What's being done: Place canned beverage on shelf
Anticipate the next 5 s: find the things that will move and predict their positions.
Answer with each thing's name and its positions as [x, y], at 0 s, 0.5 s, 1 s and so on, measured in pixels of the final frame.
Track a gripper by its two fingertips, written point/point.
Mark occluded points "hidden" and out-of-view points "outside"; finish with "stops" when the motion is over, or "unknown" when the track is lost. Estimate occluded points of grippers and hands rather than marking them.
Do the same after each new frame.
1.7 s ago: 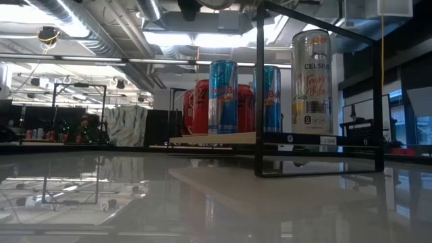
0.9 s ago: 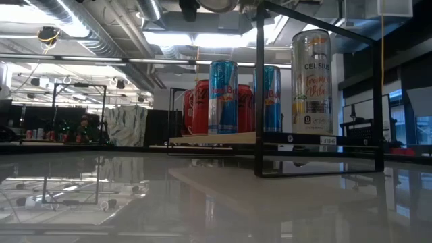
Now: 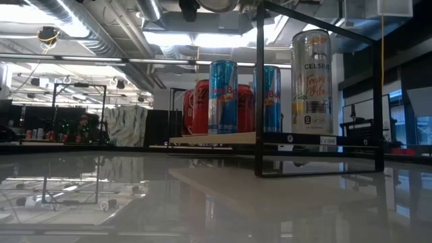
white Celsius can: [219, 3] [229, 4] [240, 5] [250, 10] [249, 20] [251, 33] [253, 46] [260, 62] [265, 73] stops
robot's left gripper: outside outside outside [263, 8]/outside [260, 25]/[269, 4] [259, 43]/[267, 24] [259, 62]/[269, 45] [264, 75]/[274, 61] [269, 90]/[280, 77] [269, 95]/[281, 83] [269, 96]/[281, 84]

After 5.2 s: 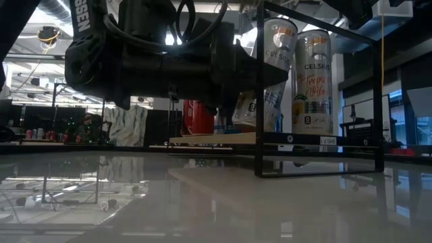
white Celsius can: [266, 76] [261, 75] [242, 74] stops
robot's left gripper: [269, 96]/[282, 84] [269, 100]/[283, 86] [268, 99]/[284, 84] [269, 96]/[284, 79] [269, 92]/[285, 74] [266, 92]/[280, 74] [254, 92]/[266, 73] [238, 93]/[245, 75] [222, 85]/[222, 64] [203, 34]/outside outside

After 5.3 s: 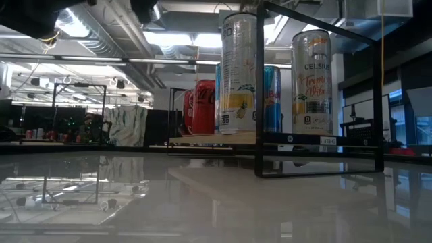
white Celsius can: [240, 74] [240, 74] [240, 74] [240, 74] [240, 74] [241, 74] [243, 74] [247, 72] [252, 69] [255, 68] [259, 71]
robot's left gripper: outside [179, 22]/outside [179, 28]/outside stops
robot's right gripper: outside outside outside/[226, 8] [253, 7]/[224, 27] [251, 26]/[224, 42] [245, 34]/[228, 43] [244, 28]/[232, 41] [242, 27]/[240, 42] [241, 30]/[246, 45] [246, 29]/[255, 42] [248, 28]/[259, 41]

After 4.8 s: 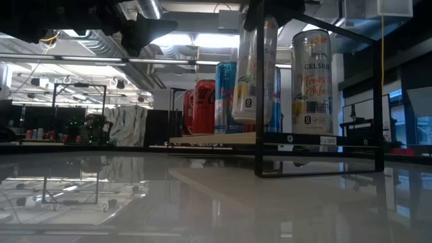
white Celsius can: [256, 68] [263, 74] [270, 77] stops
robot's left gripper: [179, 28]/outside [179, 28]/outside [179, 28]/outside [179, 28]/outside [179, 28]/outside [179, 28]/outside [179, 28]/outside [179, 28]/outside [179, 25]/outside outside outside
robot's right gripper: [248, 31]/[258, 42] [253, 35]/[266, 46] [257, 40]/[270, 51] [256, 42]/[269, 52] [254, 41]/[267, 52] [254, 41]/[267, 52] [252, 38]/[271, 56] [246, 21]/[265, 41] outside/[258, 4] outside outside

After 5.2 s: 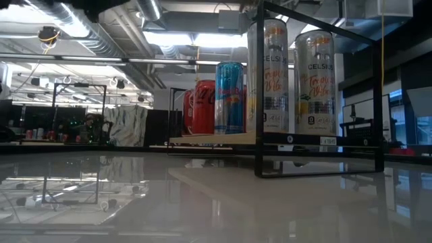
robot's left gripper: [134, 1]/outside [125, 23]/[125, 23] [120, 44]/[120, 44] [122, 60]/[122, 60] [121, 72]/[121, 72] stops
robot's right gripper: outside outside [361, 26]/[361, 26] [354, 50]/[354, 50] [351, 65]/[351, 65] [350, 68]/[350, 68] [344, 71]/[344, 71] [336, 75]/[336, 75] [340, 76]/[340, 76] stops

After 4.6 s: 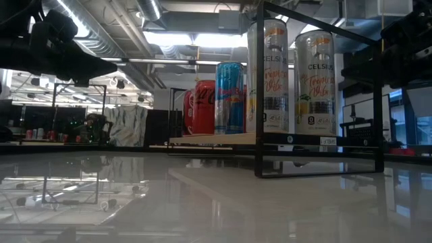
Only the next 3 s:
robot's left gripper: [120, 71]/[120, 71] [120, 71]/[120, 71] [118, 62]/[118, 62] stops
robot's right gripper: [340, 76]/[340, 76] [340, 76]/[340, 76] [343, 62]/[343, 62] stops

